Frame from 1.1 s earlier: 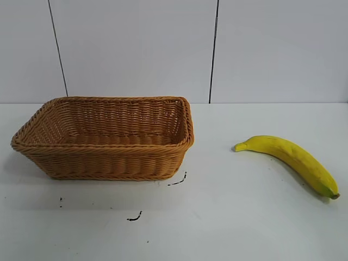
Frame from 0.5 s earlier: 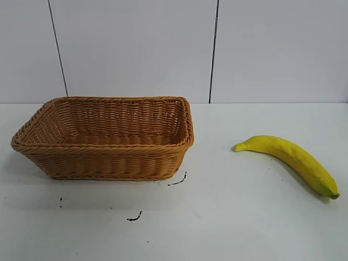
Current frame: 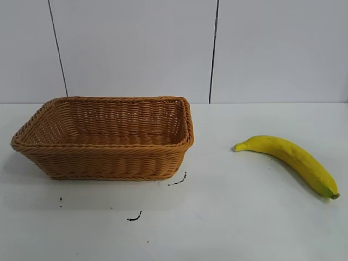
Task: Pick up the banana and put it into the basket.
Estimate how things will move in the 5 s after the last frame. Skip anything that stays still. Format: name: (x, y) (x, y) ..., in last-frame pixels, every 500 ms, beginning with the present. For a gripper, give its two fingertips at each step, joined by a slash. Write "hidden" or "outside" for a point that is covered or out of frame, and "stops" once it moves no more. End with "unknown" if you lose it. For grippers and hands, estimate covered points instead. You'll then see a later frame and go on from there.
yellow banana: (293, 160) (293, 160) (293, 160) (293, 160) (293, 160) (293, 160) (293, 160) (296, 150) (305, 98) (286, 53) (214, 47)
robot's right gripper: outside outside (324, 82)/outside (296, 86)/(324, 79) (298, 94)/(325, 85) (284, 148)/(308, 141) (278, 166)/(302, 159) (293, 163)/(304, 159) (300, 105)/(313, 101) (284, 57)/(296, 55) (215, 54)/(225, 50)

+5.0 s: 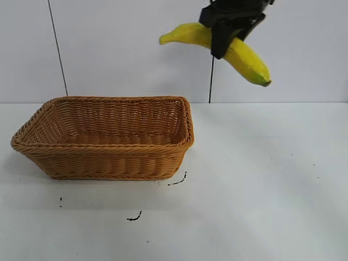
yellow banana: (221, 48) (129, 38) (109, 95) (105, 113) (101, 132) stops
robot's right gripper: (222, 55)/(232, 50) (131, 46)/(139, 37) (110, 101)/(117, 91) (109, 117)/(116, 107) (103, 118)/(117, 100) (120, 66)/(144, 59) (218, 54)/(241, 52) (279, 51)/(304, 50) (299, 58)/(328, 57) outside outside

